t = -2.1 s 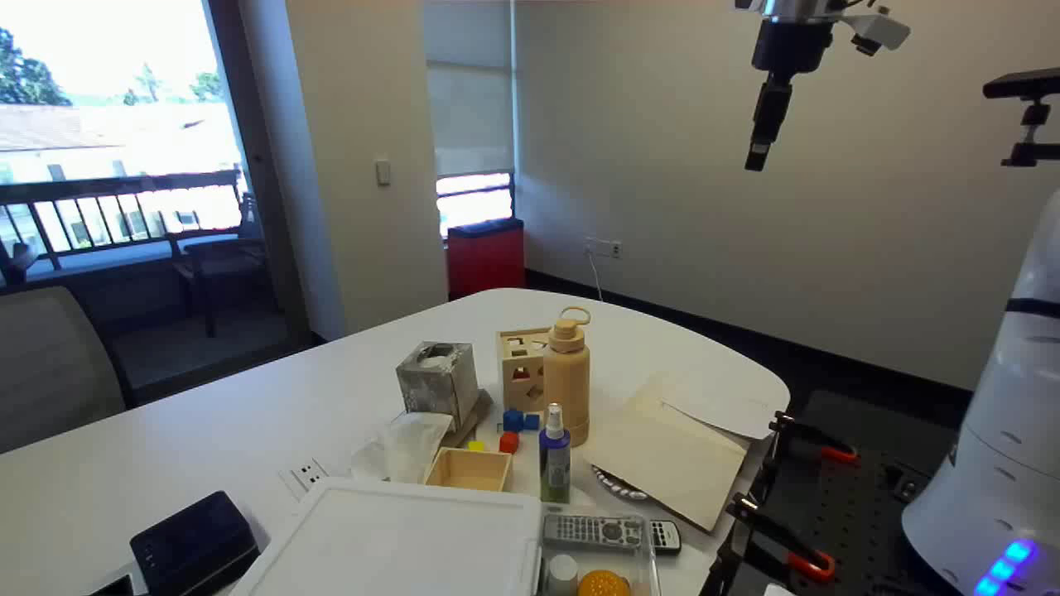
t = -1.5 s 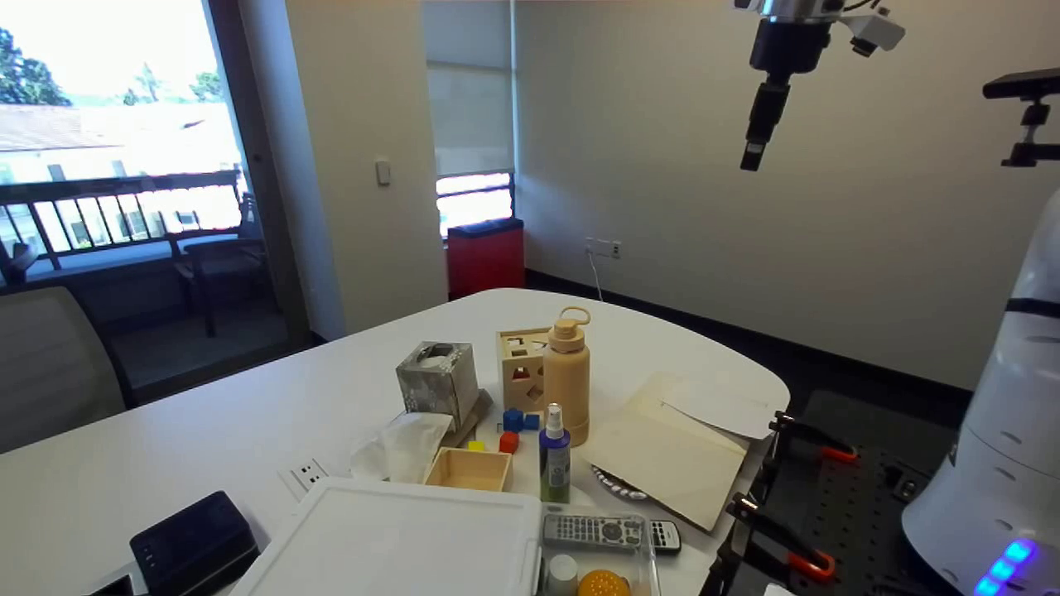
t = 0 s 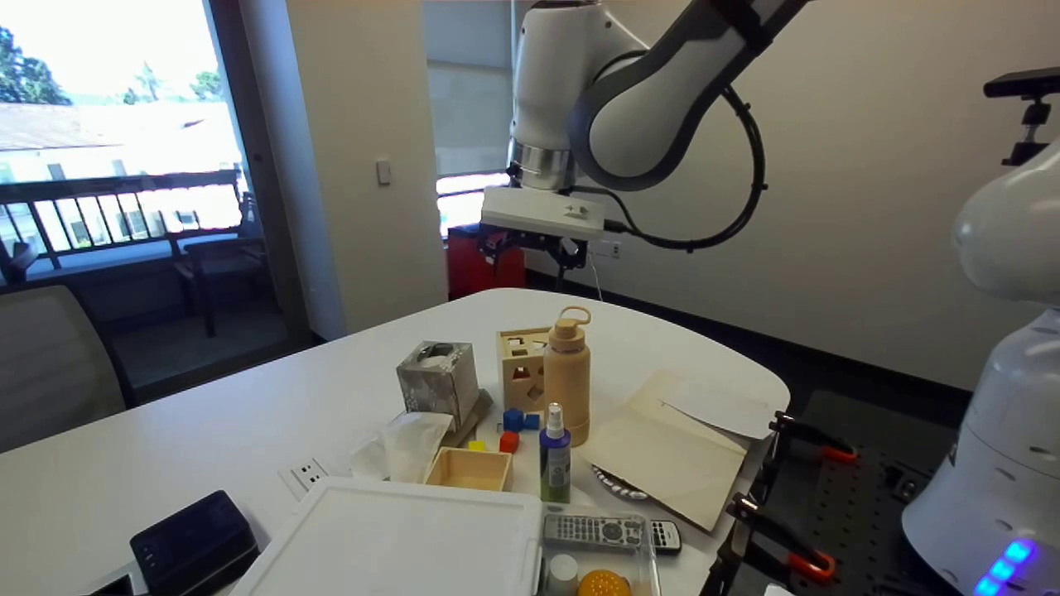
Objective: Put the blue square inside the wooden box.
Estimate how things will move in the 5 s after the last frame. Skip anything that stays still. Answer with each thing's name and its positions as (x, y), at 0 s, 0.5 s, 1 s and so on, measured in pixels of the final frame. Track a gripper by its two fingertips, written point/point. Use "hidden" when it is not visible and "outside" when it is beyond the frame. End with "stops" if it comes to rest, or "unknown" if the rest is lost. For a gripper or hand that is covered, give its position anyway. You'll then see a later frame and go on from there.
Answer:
gripper: (553, 284)/(496, 275) (546, 321)/(496, 307) (509, 383)/(465, 365) (486, 394)/(450, 373) (499, 405)/(466, 383) (516, 413)/(484, 393) (522, 417)/(491, 397) (526, 420)/(495, 401) (527, 422)/(498, 405) (519, 422)/(506, 414) (506, 418)/(492, 410)

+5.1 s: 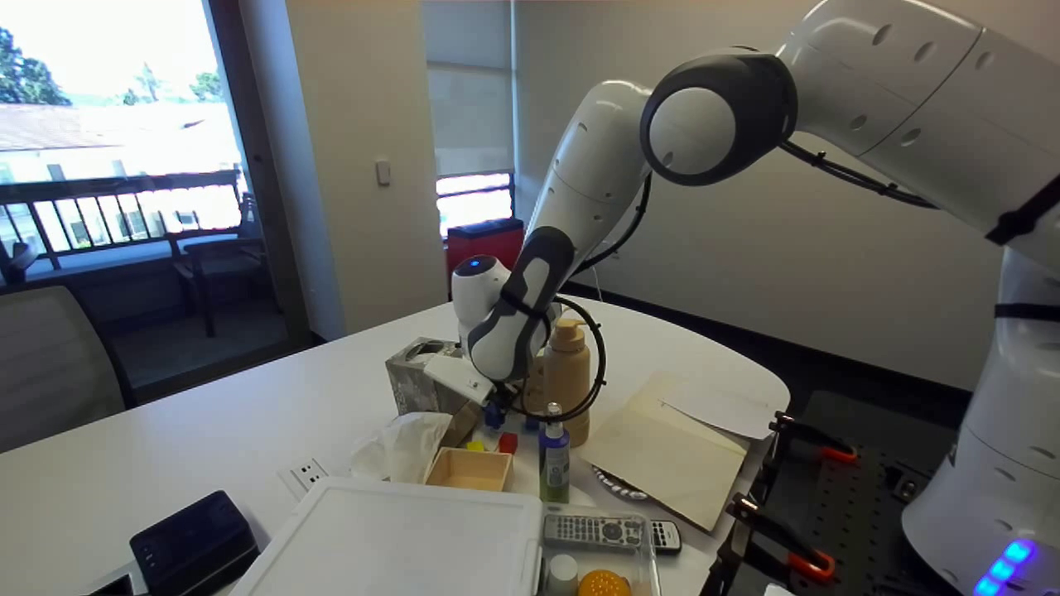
blue square block: (494, 416) (466, 364) (485, 313) (499, 289) (507, 297) (514, 315) (510, 327) stops
gripper: (501, 416)/(487, 408) (470, 366)/(454, 359) (490, 312)/(474, 309) (506, 284)/(489, 285) (515, 294)/(499, 297) (520, 312)/(505, 315) (517, 323)/(501, 326) stops

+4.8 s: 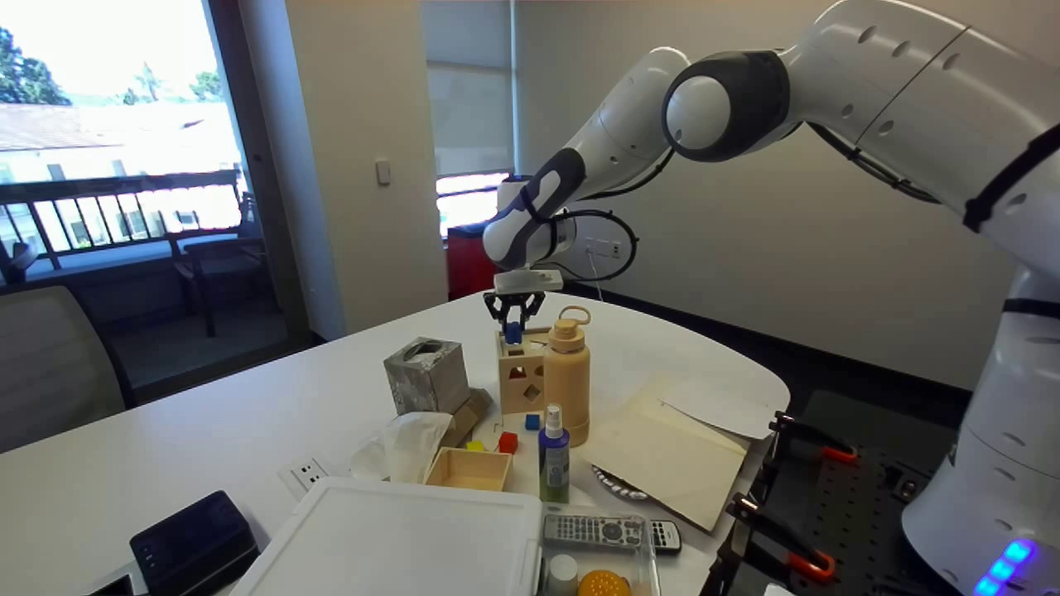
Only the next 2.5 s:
gripper: (520, 329)/(505, 331) (521, 333)/(506, 334) (524, 335)/(503, 335) (522, 316)/(484, 314) (509, 277)/(468, 273) (515, 250)/(470, 247)

